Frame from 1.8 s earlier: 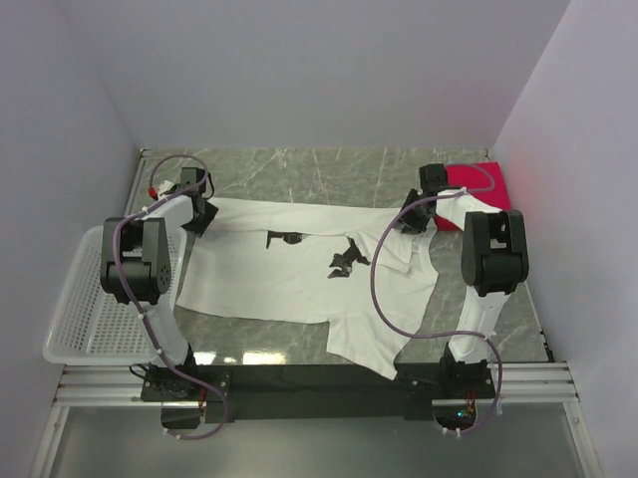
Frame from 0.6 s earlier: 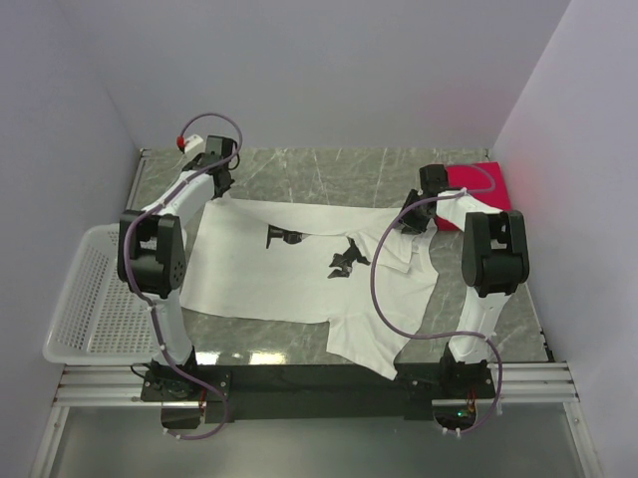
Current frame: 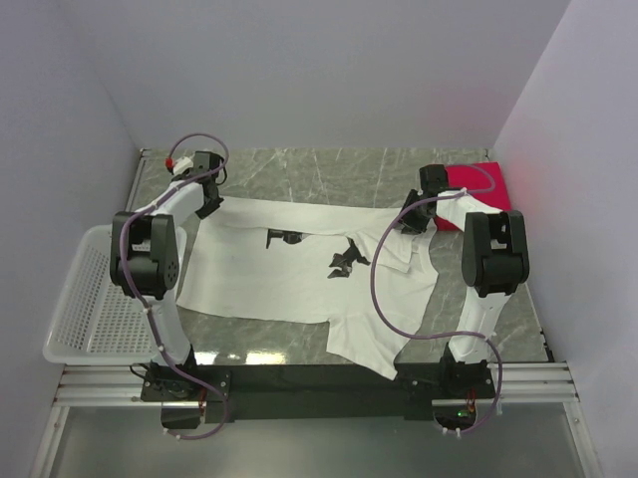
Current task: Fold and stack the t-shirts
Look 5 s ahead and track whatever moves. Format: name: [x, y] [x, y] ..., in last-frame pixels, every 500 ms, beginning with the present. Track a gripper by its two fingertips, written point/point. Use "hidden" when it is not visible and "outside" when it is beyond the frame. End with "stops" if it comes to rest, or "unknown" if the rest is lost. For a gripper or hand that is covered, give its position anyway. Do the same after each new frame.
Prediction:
robot's left gripper: [207, 212]/[207, 212] [198, 229]/[211, 218] [202, 197]/[212, 189] [210, 208]/[215, 205] [211, 204]/[211, 204] [206, 199]/[206, 199] [207, 185]/[217, 179] [219, 213]/[224, 210] [205, 217]/[214, 208] [217, 193]/[248, 180] [186, 245]/[220, 233]
robot's right gripper: [395, 227]/[402, 231] [395, 227]/[402, 231] [395, 227]/[402, 231] [396, 227]/[403, 231] [396, 226]/[403, 230] [397, 225]/[404, 229] [396, 220]/[402, 224] [408, 225]/[414, 229] [409, 220]/[415, 225] [376, 228]/[386, 230] [354, 247]/[362, 245]

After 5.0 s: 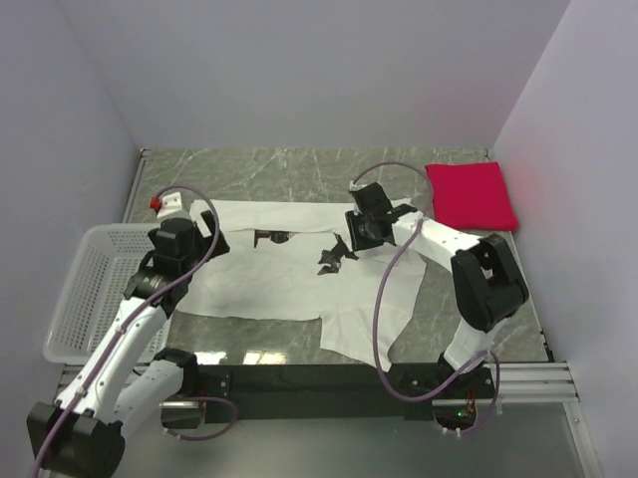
white t-shirt with black print: [306, 269] [306, 269] [306, 269] [306, 269] [306, 269] [306, 269] [306, 269] [310, 266] [318, 261] [323, 258] [323, 258]
robot's left gripper: [188, 245]/[221, 234] [178, 235]/[212, 224] [178, 235]/[212, 223] [181, 236]/[215, 225] [208, 226]/[238, 215] [218, 220]/[244, 207] [218, 223]/[244, 211] [218, 222]/[244, 209] [225, 214]/[250, 199] [209, 212]/[235, 195] [195, 279]/[222, 259]
robot's right gripper: [354, 247]/[363, 245] [341, 246]/[349, 243] [348, 247]/[348, 247] [338, 245]/[344, 245] [405, 203]/[413, 206] [406, 207]/[413, 212] [405, 196]/[411, 202] [409, 204]/[409, 204] [424, 199]/[424, 199] [431, 190]/[439, 197] [414, 243]/[429, 253]

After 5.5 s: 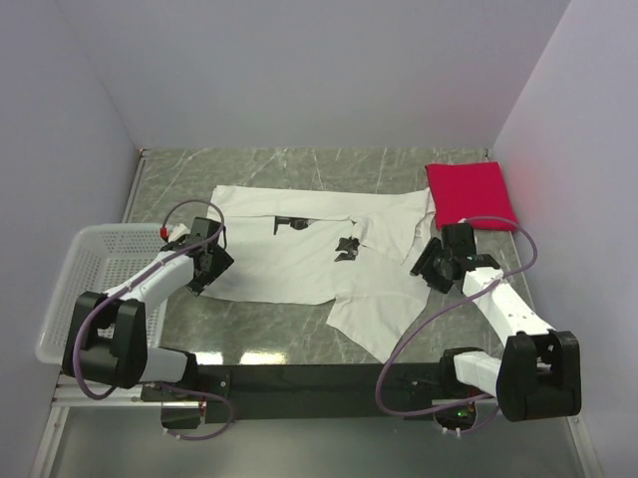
robot's left gripper: [203, 287]/[223, 268] [209, 288]/[227, 272] [210, 288]/[230, 271] [208, 294]/[228, 273] [206, 304]/[223, 285] [210, 307]/[216, 300] [212, 303]/[212, 303] [211, 297]/[211, 297] [211, 294]/[211, 294] [209, 296]/[209, 296] [200, 292]/[200, 292]
robot's right gripper: [412, 273]/[427, 283] [412, 276]/[425, 284] [416, 265]/[426, 273] [434, 256]/[444, 264] [437, 254]/[446, 263] [434, 253]/[444, 262] [436, 250]/[446, 259] [441, 278]/[452, 288] [437, 290]/[446, 299] [441, 291]/[441, 291] [449, 276]/[449, 276]

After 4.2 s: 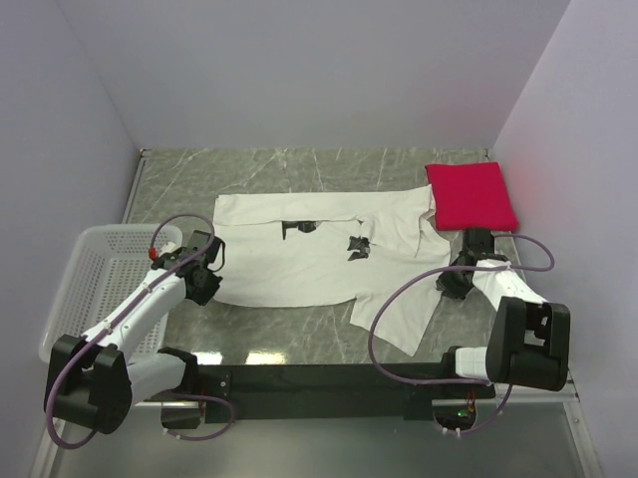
white t-shirt with black print: [333, 259] [332, 255] [331, 250] [330, 243] [330, 239] [330, 237] stops
robot's left gripper: [211, 294]/[211, 294] [206, 297]/[206, 297] [197, 283]/[197, 283] [204, 264]/[204, 264] [206, 251]/[207, 251] [209, 238]/[210, 238] [201, 241]/[216, 233] [193, 247]/[224, 230] [186, 262]/[219, 247] stops
robot's right gripper: [439, 289]/[442, 292] [445, 286]/[445, 286] [449, 271]/[449, 271] [446, 249]/[446, 249] [446, 245]/[446, 245] [446, 247]/[446, 247] [445, 239]/[453, 246] [416, 271]/[427, 277] [413, 289]/[423, 295] [416, 291]/[416, 291] [410, 229]/[410, 229]

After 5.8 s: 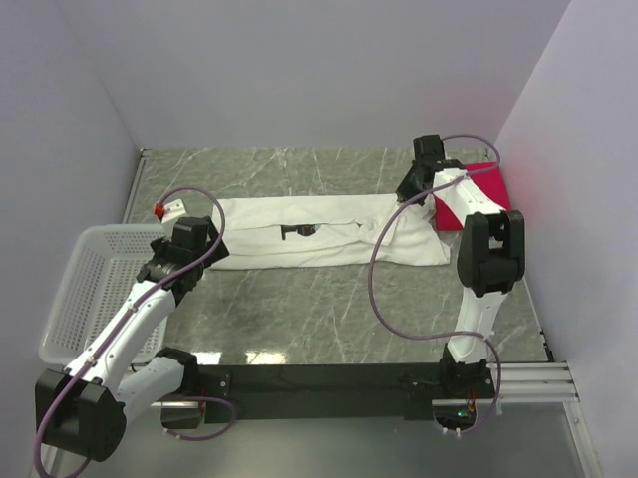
robot's left gripper: [185, 260]/[217, 245] [185, 261]/[217, 246] [185, 261]/[217, 247] [185, 262]/[218, 247] [186, 262]/[218, 248] [185, 262]/[217, 248] [185, 262]/[217, 248] [193, 267]/[221, 253] [219, 266]/[237, 252] [225, 257]/[239, 242] [224, 251]/[236, 238]
robot's right gripper: [400, 201]/[400, 201] [396, 191]/[396, 191] [396, 187]/[396, 187] [394, 191]/[401, 195] [386, 214]/[401, 226] [375, 223]/[388, 236] [362, 207]/[374, 220] [357, 179]/[369, 189] [332, 223]/[346, 229] [315, 236]/[329, 242] [311, 230]/[325, 237]

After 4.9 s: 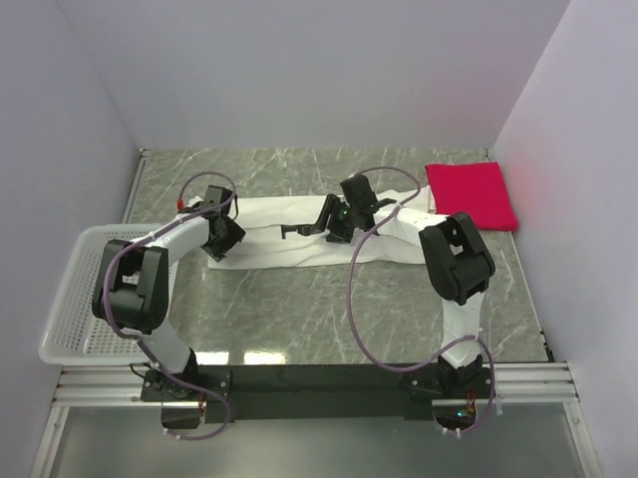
robot's left gripper: [225, 255]/[238, 241] [220, 242]/[230, 231] [211, 230]/[222, 215] [234, 229]/[251, 211] [259, 251]/[278, 233] [262, 225]/[277, 208] [233, 240]/[249, 223] [215, 264]/[226, 253] [213, 271]/[224, 260] [209, 284]/[235, 263] [230, 262]/[243, 254]
robot's right gripper: [311, 233]/[325, 239] [319, 214]/[332, 221] [333, 212]/[347, 218] [367, 220]/[382, 227] [386, 228]/[400, 236] [395, 229]/[409, 238] [428, 237]/[434, 243] [438, 249]/[439, 252] [446, 254]/[448, 257] [444, 250]/[449, 256] [392, 240]/[399, 245]

